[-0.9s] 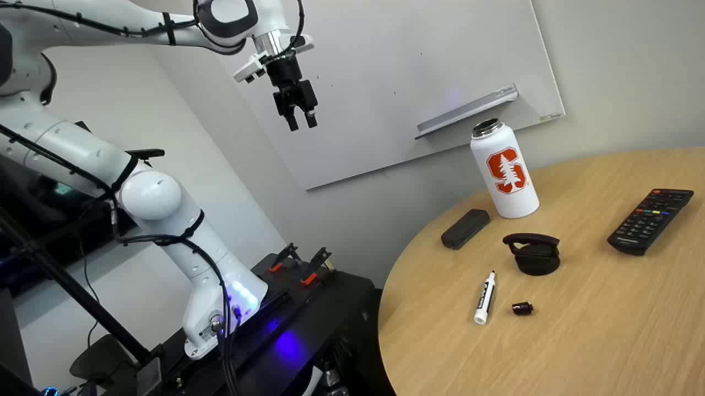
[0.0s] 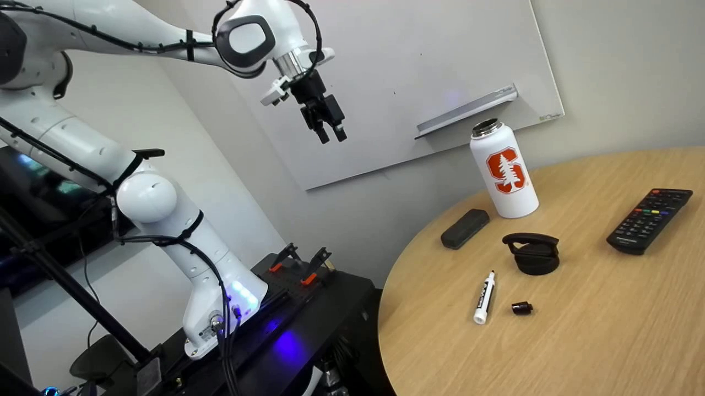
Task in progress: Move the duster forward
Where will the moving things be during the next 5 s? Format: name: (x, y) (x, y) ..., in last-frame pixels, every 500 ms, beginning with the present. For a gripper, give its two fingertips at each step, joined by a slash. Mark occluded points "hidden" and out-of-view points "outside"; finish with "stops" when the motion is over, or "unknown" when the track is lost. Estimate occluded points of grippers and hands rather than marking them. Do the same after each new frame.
black whiteboard duster: (465, 228) (465, 228) (465, 228) (465, 228) (465, 228) (465, 228) (465, 228) (467, 230) (462, 235) (435, 240) (399, 262)
gripper: (344, 140)/(328, 142) (390, 178)/(374, 178) (406, 191)/(389, 190) (417, 197)/(400, 195) (448, 212)/(429, 208) (468, 217)/(445, 214) (475, 222)/(451, 219) (474, 228)/(460, 226) (476, 231)/(461, 233) (446, 236)/(430, 240) (408, 260)/(393, 259)

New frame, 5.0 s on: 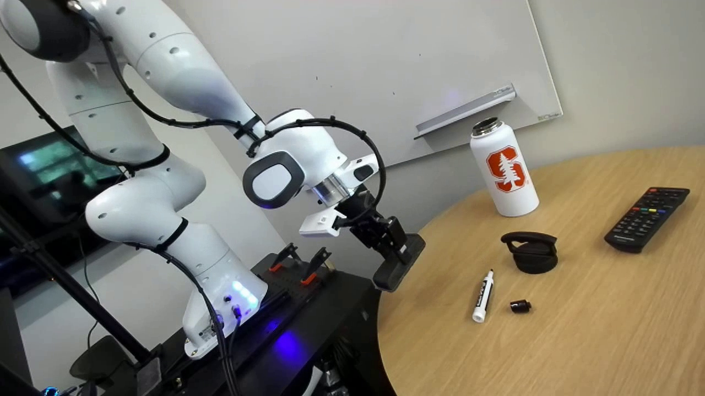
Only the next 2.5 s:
black whiteboard duster: (399, 262) (413, 261) (428, 265) (433, 282) (434, 290) (434, 290)
gripper: (408, 260)/(393, 259) (420, 260)/(407, 257) (436, 261)/(423, 260) (443, 280)/(425, 279) (447, 271)/(420, 271) (435, 240)/(411, 242)

